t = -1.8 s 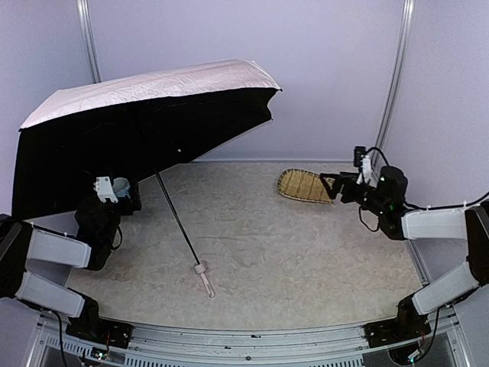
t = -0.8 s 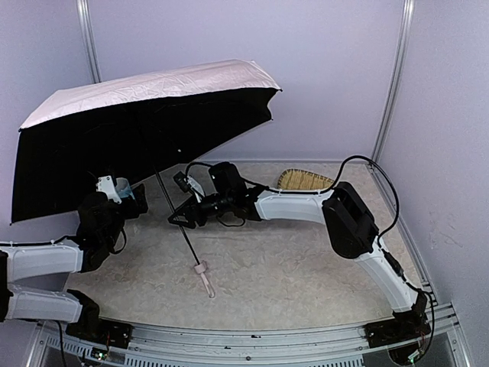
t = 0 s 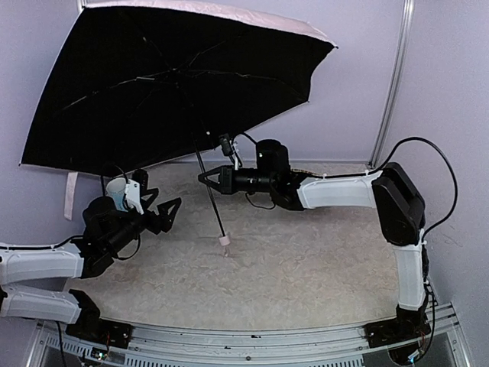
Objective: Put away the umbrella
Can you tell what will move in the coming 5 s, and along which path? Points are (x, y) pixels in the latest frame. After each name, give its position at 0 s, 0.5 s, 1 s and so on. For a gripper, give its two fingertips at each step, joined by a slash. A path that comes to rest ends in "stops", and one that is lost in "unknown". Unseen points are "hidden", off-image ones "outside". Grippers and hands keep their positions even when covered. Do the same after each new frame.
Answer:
pink folding umbrella: (168, 90) (212, 69) (228, 75) (238, 94) (242, 111) (243, 119) (241, 121) (238, 123) (238, 125) stops
robot's left gripper: (158, 190)/(179, 199) (218, 182)/(227, 199) (226, 189)/(226, 190) (236, 214)/(236, 215) (234, 212)/(238, 219) (244, 199)/(245, 200) (246, 208)/(247, 209) (245, 205)/(246, 205) stops
robot's right gripper: (200, 178)/(200, 178) (208, 167)/(209, 167) (211, 166)/(212, 166) (223, 120)/(229, 118) (231, 120)/(231, 120) (230, 129)/(230, 129) (240, 105)/(243, 108) (239, 103)/(242, 106) (238, 99)/(240, 101) (237, 99)/(239, 100) (233, 104)/(236, 106)

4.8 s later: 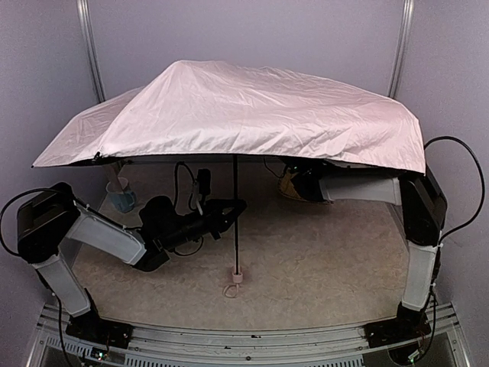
pink folding umbrella: (237, 127) (246, 131) (242, 154) (246, 161) (250, 168) (251, 170) (252, 163) (252, 161) (251, 159) (242, 174) (242, 174)
robot's left gripper: (244, 203)/(245, 203) (244, 203)/(245, 204) (247, 197)/(248, 198) (243, 193)/(250, 204) (253, 200)/(258, 210) (261, 207)/(261, 208) (259, 206)/(260, 207) (258, 207)/(259, 208) (256, 206)/(257, 207) (243, 195)/(244, 196) (241, 194)/(242, 195)
robot's right gripper: (233, 104)/(234, 105) (238, 109)/(249, 109) (245, 111)/(247, 111) (247, 105)/(248, 105) (240, 105)/(241, 105) (241, 103)/(244, 103) (243, 99)/(256, 98) (243, 101)/(257, 99) (244, 103)/(249, 102) (235, 113)/(239, 111) (235, 116)/(238, 114)

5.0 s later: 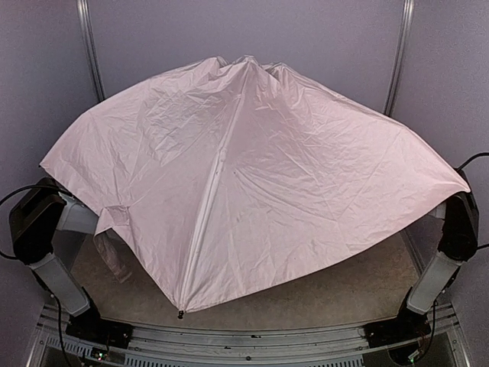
pink folding umbrella: (242, 174) (241, 162) (241, 151) (242, 151) (242, 154) (244, 165) (255, 161) (281, 155) (301, 144) (292, 173) (270, 225)
robot's left gripper: (241, 194)/(242, 195) (241, 192)/(242, 193) (241, 191)/(242, 192) (239, 194)/(240, 194) (240, 200)/(241, 201) (239, 203)/(239, 203) (236, 185)/(241, 192) (206, 198)/(215, 206) (162, 183)/(176, 184) (97, 169)/(112, 160) (149, 155)/(164, 156)
robot's right gripper: (235, 116)/(238, 114) (235, 118)/(239, 116) (235, 121)/(239, 119) (236, 125)/(240, 124) (233, 136)/(236, 134) (239, 142)/(243, 140) (248, 132)/(252, 130) (274, 109)/(278, 108) (295, 71)/(300, 69) (290, 92)/(294, 89) (266, 219)/(268, 216)

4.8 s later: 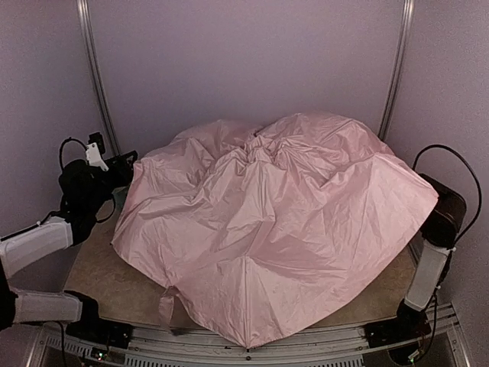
pink folding umbrella: (271, 222) (268, 229) (271, 214) (265, 200) (221, 184) (202, 188) (227, 202) (231, 195) (235, 204) (254, 229) (255, 247)
robot's left gripper: (121, 157)/(135, 153) (190, 166)/(203, 177) (236, 171)/(240, 192) (242, 172)/(245, 182) (177, 140)/(185, 147) (183, 152)/(190, 163) (249, 183)/(250, 198) (249, 186)/(251, 201) (219, 152)/(227, 179) (195, 195)/(201, 230) (207, 206)/(214, 230)
robot's right gripper: (267, 194)/(269, 190) (264, 207)/(266, 203) (247, 198)/(248, 194) (233, 220)/(239, 187) (283, 210)/(293, 185) (305, 179)/(308, 150) (236, 218)/(232, 182) (241, 219)/(242, 199) (254, 202)/(254, 193) (268, 189)/(269, 182) (245, 202)/(247, 193)

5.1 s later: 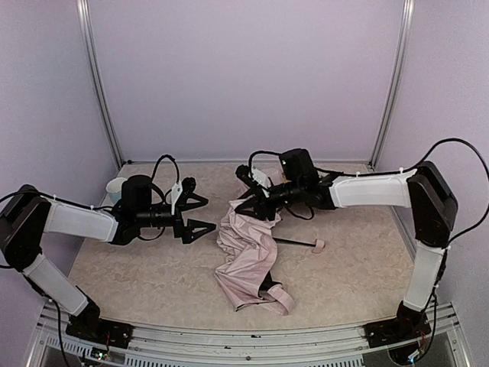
pink folding umbrella: (254, 251) (254, 254) (253, 244) (252, 234) (248, 183) (243, 131) (238, 104) (237, 104) (262, 96) (229, 158) (227, 233)
robot's left gripper: (207, 202)/(215, 226) (204, 195)/(213, 219) (207, 192)/(216, 222) (206, 194)/(215, 224) (199, 190)/(207, 220) (208, 205)/(211, 233) (224, 209)/(226, 240) (242, 222)/(241, 237) (216, 226)/(216, 227) (215, 179)/(215, 179) (218, 168)/(218, 168)
robot's right gripper: (237, 211)/(240, 202) (236, 216)/(245, 191) (284, 236)/(295, 224) (288, 250)/(289, 248) (286, 208)/(287, 207) (285, 144)/(286, 143) (284, 116)/(285, 115) (284, 118)/(285, 117) (303, 114)/(303, 113) (276, 192)/(276, 190) (274, 272)/(274, 271)

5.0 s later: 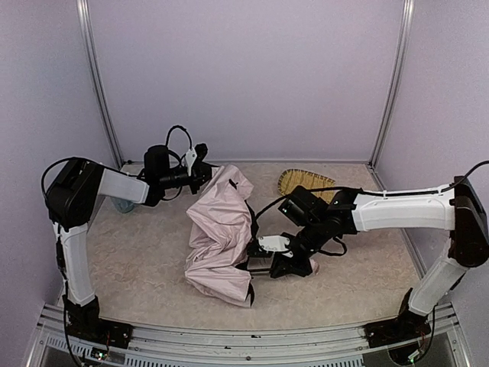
pink folding umbrella: (227, 241) (225, 253) (226, 252) (227, 248) (228, 249) (229, 250) (230, 245) (236, 237) (240, 239) (241, 236) (241, 229)
robot's left gripper: (219, 169)/(219, 169) (216, 163)/(223, 170) (192, 134)/(210, 151) (228, 216)/(229, 241) (227, 244)/(230, 261) (226, 244)/(230, 254) (230, 242)/(232, 251) (213, 209)/(216, 225) (226, 248)/(226, 270) (229, 252)/(229, 253) (231, 246)/(231, 247)
robot's right gripper: (272, 276)/(272, 275) (266, 295)/(266, 294) (266, 286)/(266, 285) (264, 277)/(264, 276) (264, 258)/(268, 243) (235, 288)/(230, 254) (229, 272)/(228, 260) (239, 265)/(238, 260) (244, 268)/(243, 265) (248, 263)/(248, 257) (250, 251)/(253, 227)

